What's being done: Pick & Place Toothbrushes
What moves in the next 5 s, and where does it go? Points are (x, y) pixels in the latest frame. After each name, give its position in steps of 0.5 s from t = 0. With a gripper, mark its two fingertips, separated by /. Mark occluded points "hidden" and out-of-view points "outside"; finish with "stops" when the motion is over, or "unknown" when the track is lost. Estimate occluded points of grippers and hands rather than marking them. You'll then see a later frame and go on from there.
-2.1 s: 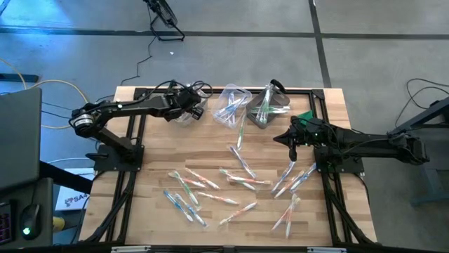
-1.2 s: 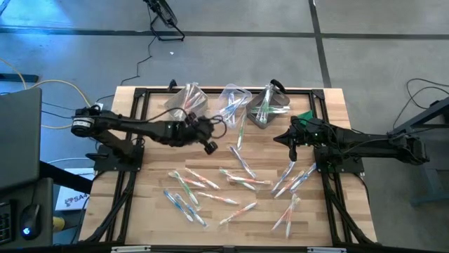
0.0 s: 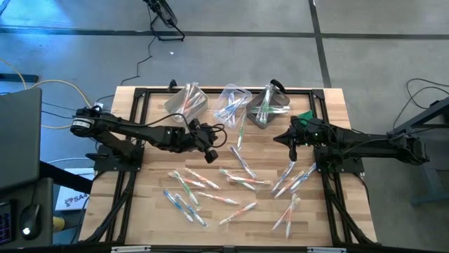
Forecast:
robot's left gripper: (217, 137)/(217, 137) (218, 139)/(218, 139) (218, 142)/(218, 142) (223, 138)/(223, 139) (227, 122)/(227, 122) (234, 131)/(234, 131) (234, 136)/(234, 136) (234, 135)/(234, 137) (237, 127)/(237, 132) stops
robot's right gripper: (273, 139)/(273, 139) (273, 139)/(273, 139) (271, 134)/(271, 134) (275, 130)/(275, 130) (274, 120)/(274, 120) (278, 117)/(278, 117) stops

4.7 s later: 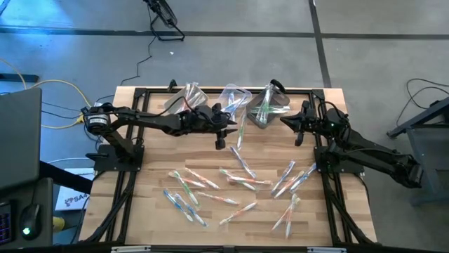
robot's left gripper: (237, 124)/(238, 130) (236, 126)/(237, 131) (234, 122)/(234, 127) (234, 117)/(234, 122) (242, 123)/(242, 128) (244, 125)/(243, 130) (244, 138)/(243, 143) (245, 140)/(244, 145) (246, 138)/(245, 145) (248, 141)/(246, 149) (242, 148)/(240, 156)

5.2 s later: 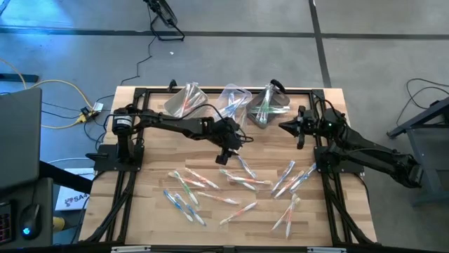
blue wrapped toothbrush: (243, 162) (243, 162) (243, 162) (243, 163) (243, 162) (237, 164) (234, 143) (233, 117) (232, 90) stops
robot's left gripper: (242, 147)/(239, 155) (237, 143)/(234, 150) (238, 148)/(235, 155) (237, 150)/(234, 158) (236, 154)/(234, 159) (225, 162)/(225, 163) (225, 139)/(225, 140) (227, 104)/(227, 105) (224, 100)/(224, 101) (223, 101)/(223, 102) (226, 104)/(227, 104)

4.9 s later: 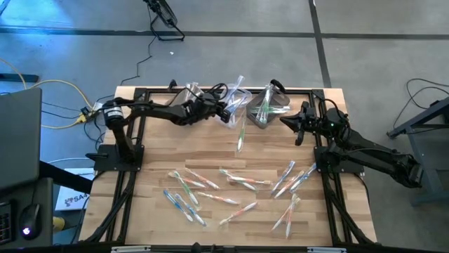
blue wrapped toothbrush: (232, 91) (231, 94) (230, 103) (232, 106) stops
robot's left gripper: (226, 103)/(227, 104) (225, 104)/(226, 105) (224, 106)/(227, 108) (229, 98)/(233, 101) (229, 98)/(233, 101) (229, 98)/(233, 101) (231, 101)/(234, 104) (233, 99)/(236, 103) (222, 98)/(225, 103) (202, 103)/(206, 107) (186, 109)/(189, 114)
robot's right gripper: (279, 118)/(279, 118) (279, 119)/(279, 118) (279, 119)/(279, 119) (279, 119)/(279, 119) (279, 119)/(279, 119) (279, 119)/(279, 119) (279, 119)/(279, 119) (281, 114)/(281, 114) (282, 110)/(282, 110) (283, 109)/(283, 109) (284, 104)/(284, 104)

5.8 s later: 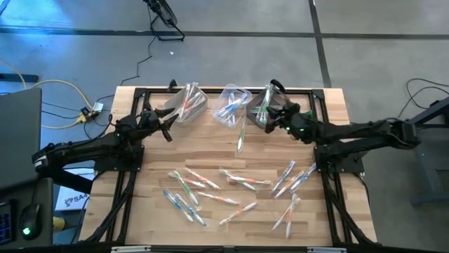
green wrapped toothbrush: (242, 134) (242, 134) (242, 134) (242, 134) (242, 134) (242, 134) (242, 134) (242, 134) (242, 134) (246, 141) (253, 128)
robot's right gripper: (266, 108)/(266, 108) (256, 117)/(256, 117) (247, 137)/(247, 137) (243, 133)/(243, 133) (240, 139)/(240, 139) (240, 135)/(244, 133) (237, 139)/(245, 138) (239, 143)/(243, 142) (243, 146)/(245, 145) (246, 153)/(247, 152) (249, 152)/(250, 152)

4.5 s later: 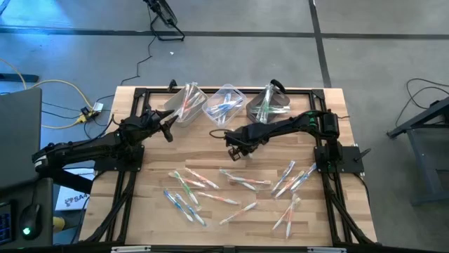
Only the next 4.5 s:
green wrapped toothbrush: (246, 141) (253, 128) (259, 115) (265, 101) (269, 82) (265, 84) (263, 83) (265, 86) (266, 92) (265, 101)
robot's right gripper: (246, 153)/(247, 152) (249, 152)/(250, 152) (258, 135)/(259, 134) (271, 113)/(271, 112) (274, 92)/(274, 91) (262, 95)/(263, 95) (261, 92)/(262, 92) (263, 91)/(263, 91) (265, 104)/(266, 104) (265, 112)/(266, 112)

